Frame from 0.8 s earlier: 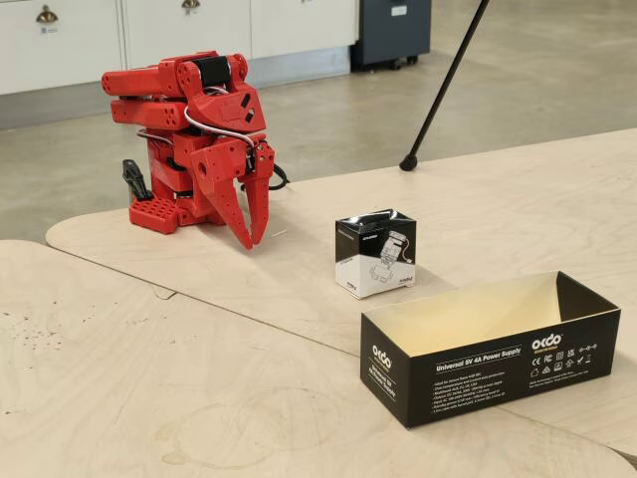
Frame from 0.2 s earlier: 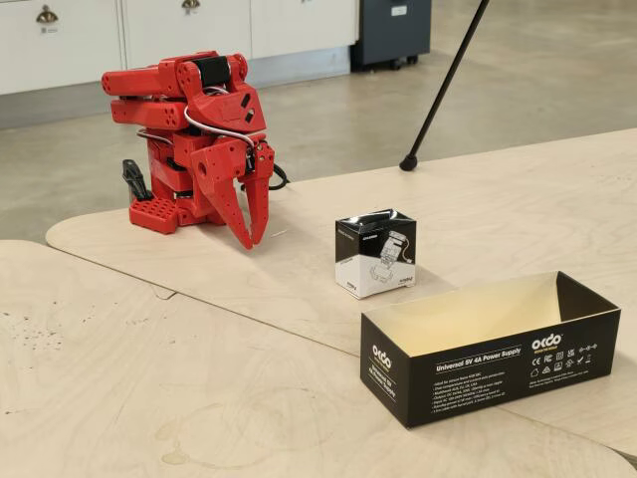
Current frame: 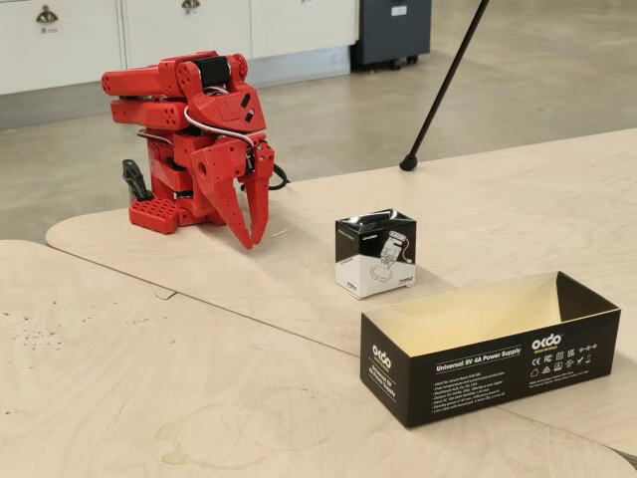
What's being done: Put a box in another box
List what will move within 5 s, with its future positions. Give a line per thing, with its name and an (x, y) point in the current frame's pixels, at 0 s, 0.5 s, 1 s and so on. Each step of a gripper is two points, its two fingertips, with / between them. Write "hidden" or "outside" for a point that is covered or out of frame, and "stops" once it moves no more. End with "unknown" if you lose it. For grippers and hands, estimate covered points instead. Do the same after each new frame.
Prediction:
red robot gripper: (249, 248)/(257, 243) (249, 248)/(257, 243) (249, 248)/(257, 243) (249, 248)/(257, 243) (249, 248)/(257, 243) (249, 248)/(257, 243) (249, 248)/(257, 243) (264, 238)/(278, 231) (284, 198)/(307, 182) (312, 94)/(347, 55) (352, 148)/(396, 133)

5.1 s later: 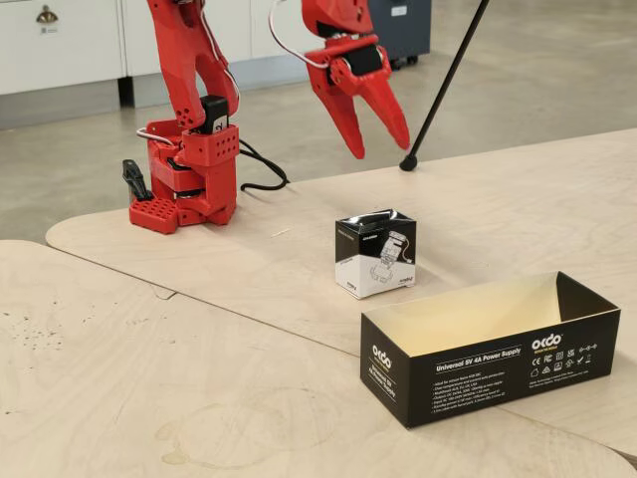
small black and white box: (375, 253) (375, 253) (378, 240) (405, 183) (443, 175) (470, 231) (488, 282) (495, 306) (493, 312) stops
red robot gripper: (360, 158)/(406, 148) (366, 220)/(411, 229) (366, 238)/(405, 252) (387, 184)/(432, 190) (419, 178)/(471, 177) (442, 236)/(499, 231) (448, 270)/(512, 250) (414, 231)/(482, 202) (352, 150)/(423, 122) (244, 211)/(254, 208) (238, 231)/(247, 227)

